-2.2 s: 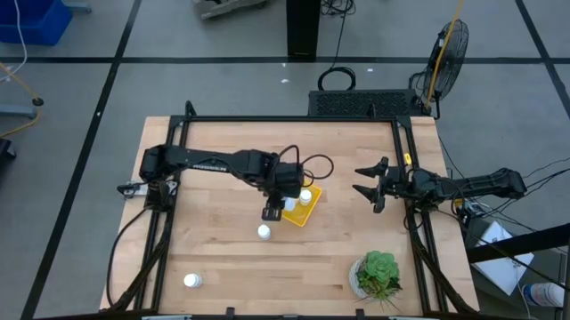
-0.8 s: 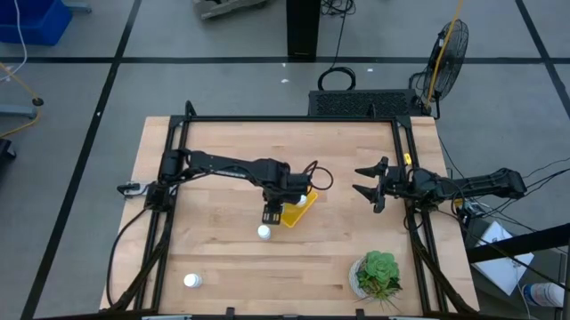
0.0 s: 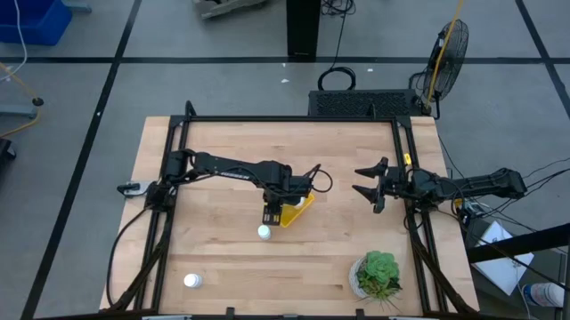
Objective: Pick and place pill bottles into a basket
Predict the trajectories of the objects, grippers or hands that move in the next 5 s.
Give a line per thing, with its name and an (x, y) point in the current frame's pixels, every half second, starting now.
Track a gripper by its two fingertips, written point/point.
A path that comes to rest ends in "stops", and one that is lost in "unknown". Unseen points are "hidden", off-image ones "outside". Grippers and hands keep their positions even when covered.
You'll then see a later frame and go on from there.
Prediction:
robot's left gripper: (276, 200)/(275, 209) (280, 193)/(277, 215) (287, 183)/(286, 207) (275, 174)/(276, 196) (245, 172)/(246, 191) (237, 195)/(232, 212) (236, 189)/(235, 206) (235, 206)/(232, 221) (210, 247)/(213, 263) (182, 271)/(188, 287) (185, 267)/(193, 283)

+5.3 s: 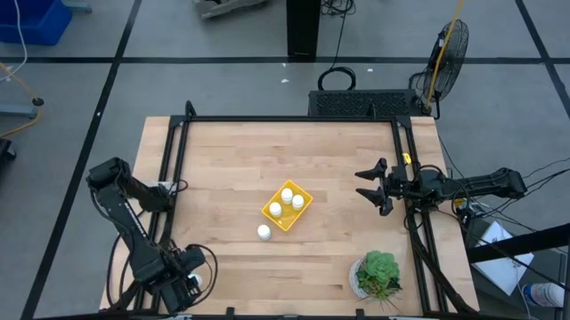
robot's left gripper: (184, 264)/(192, 280) (188, 272)/(197, 286) (185, 271)/(197, 283) (186, 270)/(198, 281) (186, 277)/(201, 291) (184, 275)/(197, 288) (188, 273)/(201, 286) (188, 275)/(200, 287) (191, 278)/(197, 285) (211, 258)/(216, 266) (244, 207)/(248, 217)

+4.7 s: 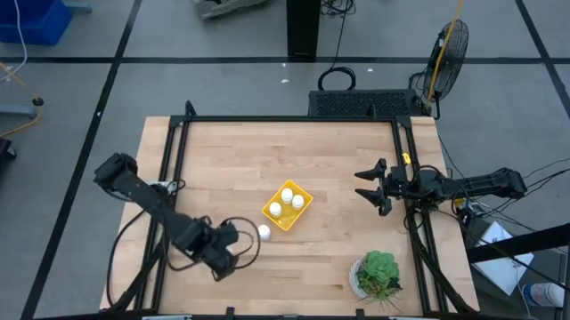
robot's left gripper: (219, 246)/(223, 255) (258, 192)/(261, 202) (272, 180)/(272, 190) (282, 186)/(281, 195) (283, 198)/(281, 207) (285, 202)/(284, 211) (281, 200)/(280, 209) (281, 198)/(280, 207) (280, 196)/(279, 205) (276, 198)/(275, 206) (276, 198)/(275, 207)

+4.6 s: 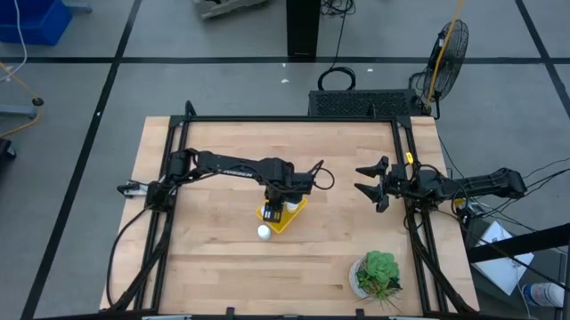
robot's left gripper: (276, 198)/(275, 207) (277, 198)/(275, 209) (282, 193)/(280, 215) (286, 175)/(285, 201) (246, 151)/(253, 175) (225, 156)/(231, 177) (247, 186)/(248, 208) (256, 194)/(261, 219) (256, 219)/(260, 242) (260, 211)/(264, 234) (263, 218)/(265, 241)

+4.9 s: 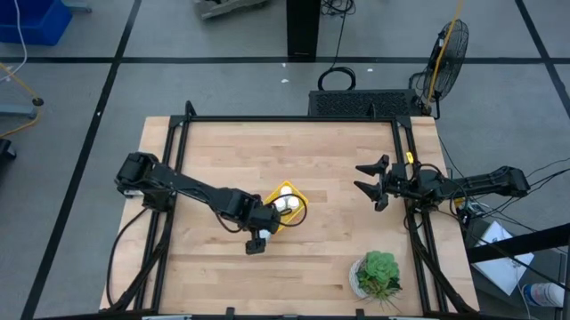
white pill bottle: (265, 232) (265, 234) (265, 234) (265, 233) (265, 233) (265, 234) (265, 235) (265, 233) (271, 223) (279, 211) (284, 215)
robot's left gripper: (263, 218)/(264, 241) (266, 223)/(267, 246) (266, 222)/(267, 245) (265, 219)/(267, 242) (266, 221)/(267, 243) (267, 221)/(267, 244) (265, 229)/(265, 240) (266, 228)/(266, 238) (271, 215)/(271, 226) (278, 201)/(277, 212) (284, 209)/(282, 220)

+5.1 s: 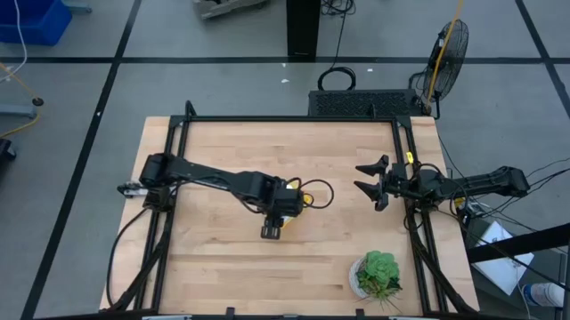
white pill bottle: (285, 216) (282, 218) (280, 221) (277, 222) stops
robot's left gripper: (283, 209)/(282, 219) (280, 210)/(279, 220) (279, 215)/(277, 225) (277, 218)/(276, 228) (278, 218)/(276, 233) (289, 215)/(287, 235) (283, 203)/(279, 224) (237, 179)/(237, 200) (217, 169)/(218, 188) stops
robot's right gripper: (355, 181)/(356, 168) (355, 182)/(356, 169) (355, 182)/(356, 169) (355, 182)/(356, 169) (355, 182)/(356, 169) (355, 182)/(356, 169) (358, 184)/(357, 170) (381, 179)/(378, 162) (384, 172)/(384, 156) (384, 176)/(383, 159) (380, 188)/(377, 171)

